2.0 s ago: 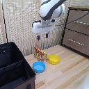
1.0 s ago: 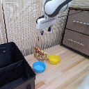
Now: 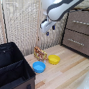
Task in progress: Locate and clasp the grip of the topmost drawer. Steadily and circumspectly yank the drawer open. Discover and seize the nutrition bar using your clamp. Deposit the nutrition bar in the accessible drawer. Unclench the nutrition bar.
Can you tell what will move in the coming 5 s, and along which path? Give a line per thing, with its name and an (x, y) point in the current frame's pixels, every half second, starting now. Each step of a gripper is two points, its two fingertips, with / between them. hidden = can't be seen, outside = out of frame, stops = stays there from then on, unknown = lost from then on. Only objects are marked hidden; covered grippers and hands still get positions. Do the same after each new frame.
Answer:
gripper: (53, 29)/(48, 34) (55, 28)/(51, 34) (57, 28)/(52, 35) (57, 27)/(53, 34) (58, 23)/(55, 31) (61, 19)/(59, 28) (71, 17)/(68, 26) (80, 16)/(77, 25) (87, 17)/(85, 25) (87, 19)/(85, 26) (86, 22)/(86, 24)

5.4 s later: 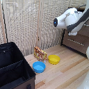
brown fabric drawer with metal handle: (78, 23) (77, 24) (76, 25) (75, 26) stops
gripper: (83, 23)/(83, 25) (76, 26)/(76, 27) (73, 27)/(72, 30) (72, 26)/(71, 34) (67, 27)/(65, 35) (64, 29)/(61, 37) (63, 31)/(59, 38) (63, 33)/(58, 40) (60, 37)/(53, 42) (54, 41)/(47, 45) (48, 44)/(41, 46)

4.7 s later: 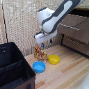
yellow and red nutrition bar box: (40, 55) (40, 55) (40, 55) (40, 55) (40, 55) (40, 55) (40, 55) (40, 55) (40, 55) (39, 54) (39, 49)
gripper: (51, 42)/(44, 46) (46, 45)/(39, 47) (42, 43)/(35, 44) (40, 43)/(33, 44) (41, 40)/(33, 41) (44, 41)/(36, 43) (44, 46)/(37, 48) (45, 50)/(38, 53) (44, 52)/(38, 54) (42, 52)/(39, 53) (39, 48)/(37, 48)

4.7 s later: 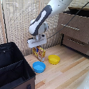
yellow and red nutrition bar box: (39, 53) (39, 47) (40, 37) (42, 26) (43, 13) (47, 5) (58, 2) (68, 1) (72, 3) (76, 6) (79, 8)
gripper: (40, 51)/(38, 51) (39, 45)/(37, 46) (41, 35)/(39, 36) (42, 24)/(40, 24) (44, 11)/(41, 11) (47, 0)/(45, 1) outside outside outside outside outside

